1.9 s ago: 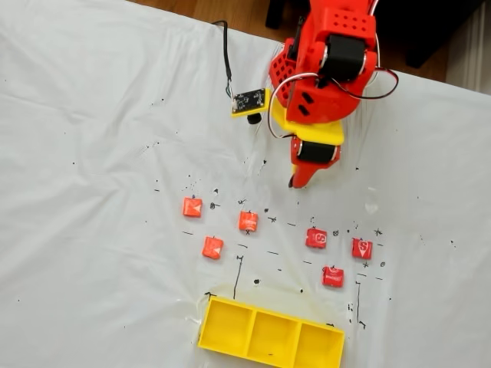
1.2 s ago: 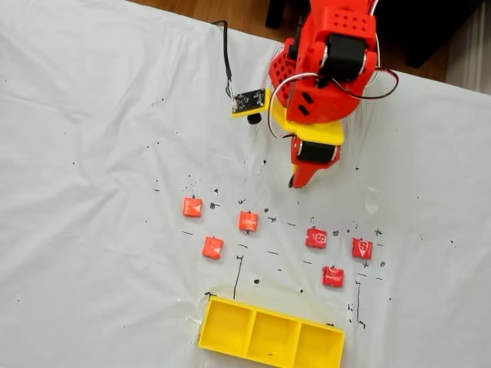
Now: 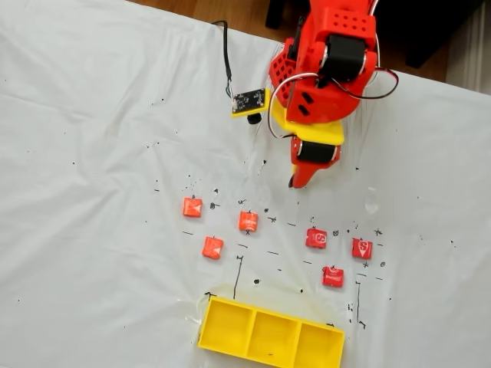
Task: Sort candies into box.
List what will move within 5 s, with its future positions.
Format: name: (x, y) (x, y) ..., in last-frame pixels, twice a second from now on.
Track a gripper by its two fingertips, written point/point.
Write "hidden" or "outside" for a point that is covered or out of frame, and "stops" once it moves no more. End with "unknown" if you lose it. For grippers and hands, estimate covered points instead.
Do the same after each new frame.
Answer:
red and yellow gripper: (292, 187)/(292, 182) (295, 190)/(295, 186) (326, 176)/(324, 171) (344, 184)/(343, 178) (355, 206)/(354, 198) (366, 228)/(365, 218) (367, 249)/(367, 229) (362, 270)/(364, 234) (360, 275)/(362, 236) stops

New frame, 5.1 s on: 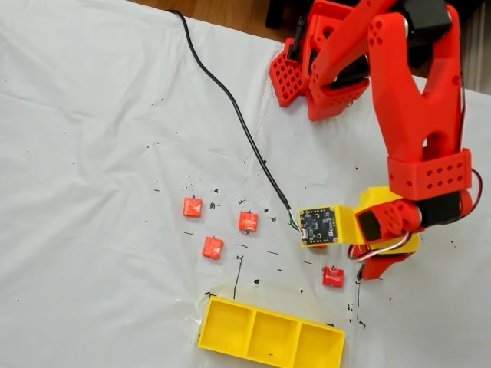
red wrapped candy: (362, 248) (362, 248) (369, 245) (357, 271) (341, 303) (324, 336) (319, 341) (317, 339) stops
red and yellow gripper: (359, 278)/(361, 238) (361, 260)/(361, 239) (371, 254)/(370, 236) (358, 281)/(358, 262) (339, 317)/(340, 296) (321, 352)/(323, 330) (324, 336)/(325, 317) (333, 307)/(333, 293) (340, 285)/(339, 273) (338, 295)/(337, 271) (336, 305)/(336, 269)

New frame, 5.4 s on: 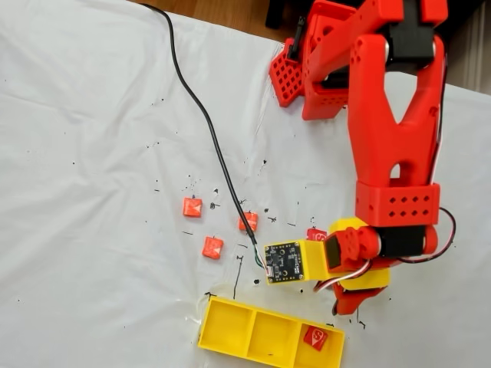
red wrapped candy: (332, 277) (332, 277) (333, 274) (327, 277) (283, 314) (271, 326) (270, 335) (273, 335) (278, 327) stops
red and yellow gripper: (335, 314)/(335, 267) (335, 312)/(335, 267) (335, 291)/(335, 265) (330, 287)/(330, 268) (283, 328)/(286, 308) (273, 341)/(275, 320) (273, 357)/(276, 327) (277, 366)/(279, 331) (278, 362)/(283, 330) (304, 294)/(305, 275) (322, 262)/(318, 237)

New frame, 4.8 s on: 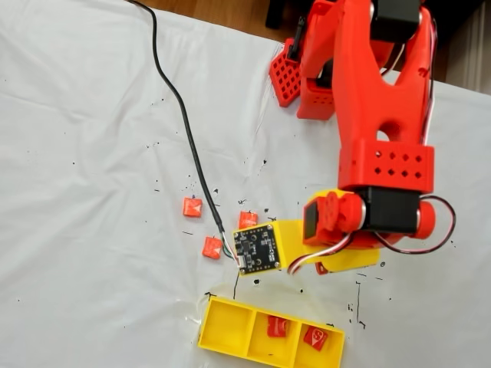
red and yellow gripper: (320, 254)/(318, 241) (325, 274)/(318, 229) (325, 284)/(318, 228) (324, 279)/(318, 228) (320, 274)/(316, 228) (315, 270)/(315, 228) (287, 289)/(287, 255) (259, 309)/(260, 281) (230, 328)/(233, 307) (221, 334)/(225, 314) (220, 350)/(225, 316)

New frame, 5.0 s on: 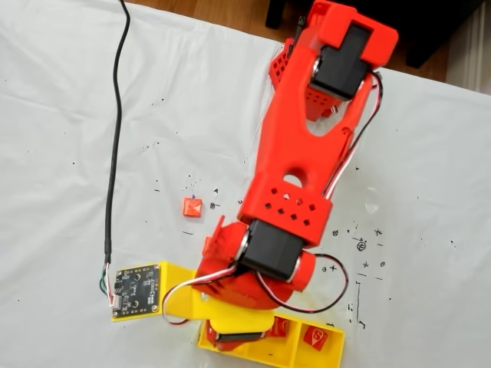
red and yellow gripper: (219, 349)/(225, 316) (229, 359)/(227, 312) (237, 289)/(237, 279) (234, 222)/(235, 211) (239, 235)/(239, 209) (245, 246)/(244, 207) (249, 251)/(249, 211) (249, 256)/(249, 212) (249, 254)/(249, 212) (249, 248)/(249, 212) (251, 233)/(251, 213)

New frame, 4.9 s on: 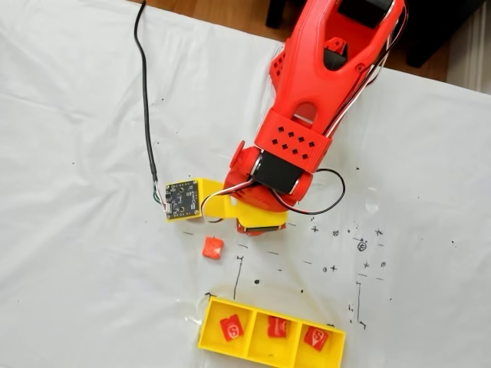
orange wrapped candy: hidden (284, 308) (303, 324) (314, 342) (311, 352) (309, 361) stops
red and yellow gripper: (249, 232)/(249, 213) (270, 289)/(272, 267) (303, 343)/(305, 319) (324, 358)/(320, 330) (331, 364)/(322, 330) (327, 354)/(315, 319) (277, 283)/(275, 265) (230, 244)/(231, 235) (209, 256)/(211, 232) (205, 273)/(208, 236) (202, 281)/(207, 239)

